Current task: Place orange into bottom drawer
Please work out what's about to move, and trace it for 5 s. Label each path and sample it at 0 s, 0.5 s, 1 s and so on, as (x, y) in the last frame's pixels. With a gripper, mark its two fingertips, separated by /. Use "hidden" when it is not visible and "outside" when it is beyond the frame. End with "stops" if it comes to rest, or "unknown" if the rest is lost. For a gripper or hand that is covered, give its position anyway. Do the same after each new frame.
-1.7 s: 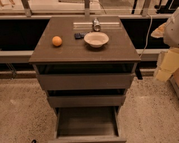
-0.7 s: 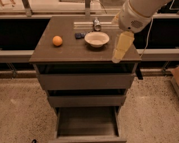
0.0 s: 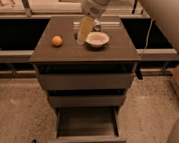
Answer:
orange: (57, 41) (57, 41) (57, 41) (57, 41) (57, 41) (57, 41) (57, 41) (57, 41) (57, 41) (60, 40) (64, 39)
gripper with yellow fingers: (80, 43)/(82, 6) (80, 43)/(82, 7) (75, 44)/(79, 10) (67, 45)/(74, 15) (60, 46)/(69, 20) (55, 47)/(64, 25) (51, 48)/(59, 30) (49, 46)/(53, 35) (49, 43)/(51, 36) (52, 41)/(54, 35) (56, 40)/(58, 34)

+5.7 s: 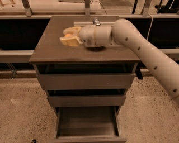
orange: (69, 39) (79, 73) (82, 108) (81, 110) (78, 116) (78, 115) (79, 114) (82, 114) (81, 116) (80, 119) (79, 121)
gripper with yellow fingers: (61, 39)/(64, 32) (72, 75)/(74, 68) (76, 111)/(76, 104) (74, 114)/(75, 106) (72, 121)/(72, 112) (72, 119)/(72, 111) (74, 118)/(74, 110) (76, 117)/(77, 110) (76, 119)/(78, 112) (76, 122)/(76, 115) (75, 124)/(75, 118)

